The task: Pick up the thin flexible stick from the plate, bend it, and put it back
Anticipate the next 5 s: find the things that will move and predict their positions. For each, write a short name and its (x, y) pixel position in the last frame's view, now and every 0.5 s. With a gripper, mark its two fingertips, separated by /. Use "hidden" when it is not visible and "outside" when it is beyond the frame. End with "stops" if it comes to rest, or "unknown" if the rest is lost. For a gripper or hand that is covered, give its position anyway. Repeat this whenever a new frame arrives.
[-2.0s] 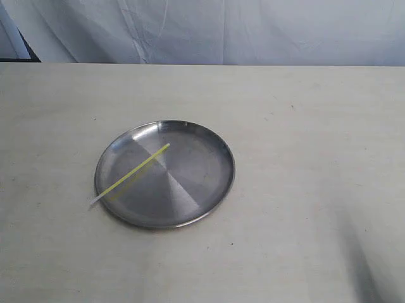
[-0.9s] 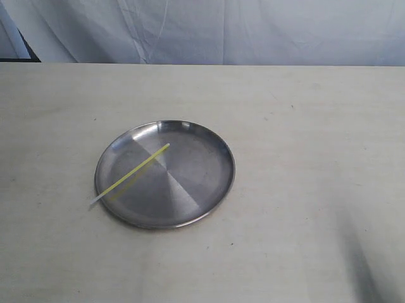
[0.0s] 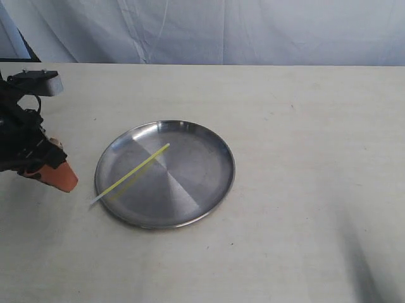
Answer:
yellow glow stick: (130, 174) (130, 174) (130, 174) (132, 173) (133, 173) (136, 177) (139, 181) (143, 178) (151, 163) (159, 148) (182, 141)
robot's left gripper: (57, 183)/(75, 189) (74, 196)/(90, 209) (80, 188)/(96, 203) (88, 200)/(101, 217) (98, 202)/(107, 216) (98, 211)/(99, 213) (95, 215)/(97, 217) (94, 214)/(95, 217) (99, 182)/(101, 184) (111, 192)/(113, 195) (134, 191)/(135, 193)

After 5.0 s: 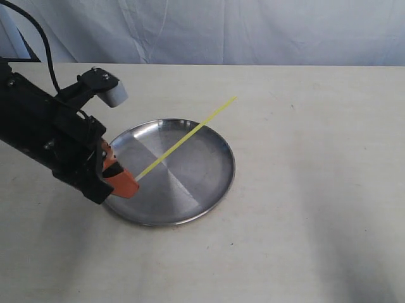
yellow glow stick: (182, 141) (191, 134) (195, 130) (194, 131) (193, 131) (196, 135) (189, 138) (170, 137) (166, 139) (170, 144) (174, 149)
robot's left gripper: (134, 191)/(135, 193) (145, 187)/(146, 188) (148, 185)/(149, 187) (148, 186)/(149, 188) (148, 187)/(149, 189) (152, 184)/(155, 188) (152, 165)/(169, 180) (158, 191)/(161, 193) (165, 195)/(165, 196) (169, 203)/(169, 204) (175, 200)/(175, 202)
robot's right gripper: outside (339, 64)/(360, 93) (251, 86)/(280, 108) (222, 74)/(252, 95) (218, 85)/(221, 87) (218, 84)/(220, 86) (214, 93)/(217, 95) (186, 82)/(189, 84) (179, 82)/(182, 83) (176, 94)/(180, 94) (175, 100)/(179, 100)

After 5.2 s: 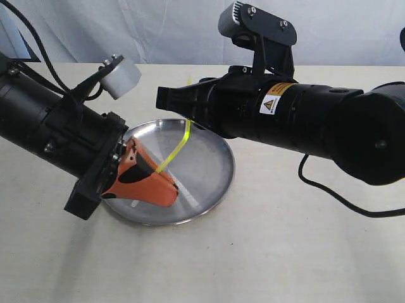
yellow glow stick: (176, 151) (181, 150) (186, 148) (186, 147) (183, 152) (179, 157) (176, 167) (174, 180) (175, 177) (177, 174) (178, 170)
robot's left gripper: (176, 196)/(176, 197) (180, 180)/(180, 182) (181, 169)/(182, 170) (174, 159)/(175, 160) (166, 158)/(167, 159) (162, 155)/(163, 156) (162, 156)/(163, 157) (159, 168)/(160, 169) (162, 169)/(163, 170) stops
robot's right gripper: (175, 106)/(179, 106) (177, 115)/(180, 116) (179, 126)/(182, 126) (180, 132)/(183, 132) (180, 136)/(184, 136) (185, 149)/(188, 148) (176, 170)/(179, 168) (175, 187)/(176, 183) (182, 182)/(182, 177) (183, 179)/(181, 175) (187, 173)/(185, 170)

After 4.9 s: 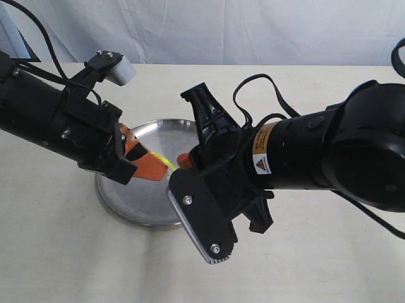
yellow glow stick: (178, 171) (177, 167) (178, 160) (176, 155) (176, 161) (178, 152) (163, 157) (154, 154) (154, 142) (151, 142) (147, 151)
robot's left gripper: (163, 169)/(164, 170) (164, 169)/(165, 169) (167, 165)/(168, 165) (169, 157)/(170, 157) (164, 167)/(164, 168) (162, 142)/(163, 143) (138, 151)/(139, 151) (133, 136)/(134, 137) (122, 150)/(123, 151) (141, 157)/(160, 160) (126, 90)/(126, 90)
robot's right gripper: (186, 174)/(184, 171) (190, 169)/(187, 166) (191, 161)/(188, 159) (186, 162)/(183, 160) (176, 184)/(172, 183) (176, 199)/(172, 198) (163, 197)/(161, 193) (179, 232)/(176, 177) (235, 186)/(245, 152) (268, 150)/(286, 125) (275, 153)/(275, 153)

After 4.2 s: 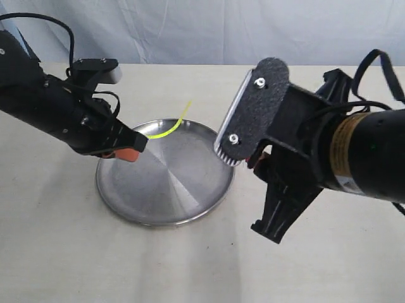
yellow glow stick: (154, 137) (149, 146) (145, 155) (140, 164) stops
robot's left gripper: (135, 158)/(137, 158) (144, 150)/(150, 151) (93, 73)/(93, 73) (61, 97)/(61, 97) (61, 97)/(61, 97) (61, 97)/(61, 97) (61, 97)/(61, 97) (61, 97)/(61, 97) (61, 97)/(61, 97) outside outside
robot's right gripper: (248, 163)/(260, 136) (271, 154)/(283, 141) (253, 170)/(254, 170) (247, 186)/(247, 186) (340, 99)/(341, 99) outside outside outside outside stops

